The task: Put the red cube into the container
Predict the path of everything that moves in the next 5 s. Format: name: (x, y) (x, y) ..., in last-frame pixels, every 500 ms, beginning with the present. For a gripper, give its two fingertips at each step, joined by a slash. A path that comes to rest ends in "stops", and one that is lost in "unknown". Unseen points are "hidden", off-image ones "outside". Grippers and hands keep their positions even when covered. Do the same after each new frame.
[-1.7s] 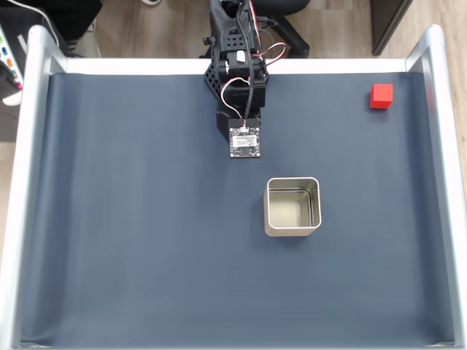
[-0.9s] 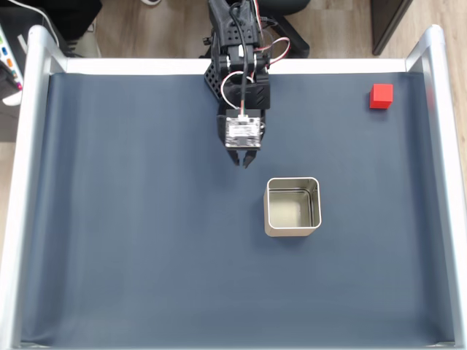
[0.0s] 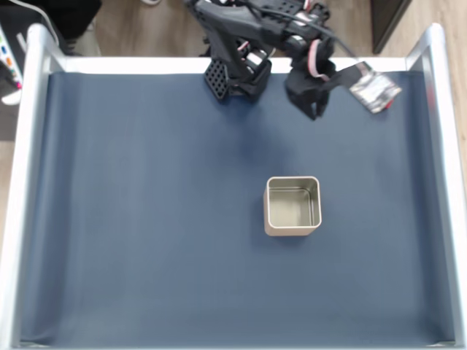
red cube: (381, 96) (381, 96) (381, 96) (381, 96) (381, 96) (381, 96) (378, 101) (371, 122) (358, 152) (316, 186) (301, 195)
gripper: (311, 118)/(311, 118) (353, 102)/(359, 90) (370, 93)/(373, 74) (373, 97)/(377, 78) (381, 102)/(385, 83) (383, 105)/(387, 87) (384, 113)/(387, 102) (368, 134)/(373, 123) (356, 161)/(367, 152) (306, 197)/(320, 192) (288, 207)/(302, 203)

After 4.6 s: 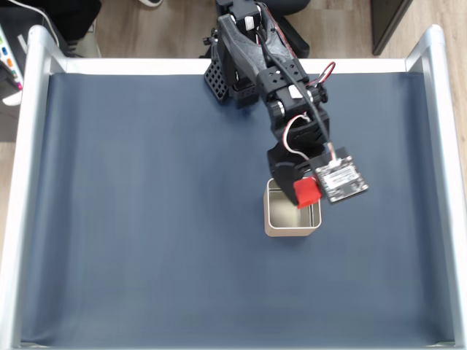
red cube: (306, 192) (300, 195) (293, 198) (292, 202) (292, 208) (294, 214) stops
gripper: (300, 201)/(314, 196) (288, 208)/(302, 204) (287, 209)/(301, 205) (288, 211)/(303, 207) (287, 210)/(307, 206) (288, 211)/(308, 206) (269, 210)/(269, 210) (238, 187)/(238, 187) (234, 169)/(234, 169) (233, 156)/(233, 156) (233, 146)/(233, 146)

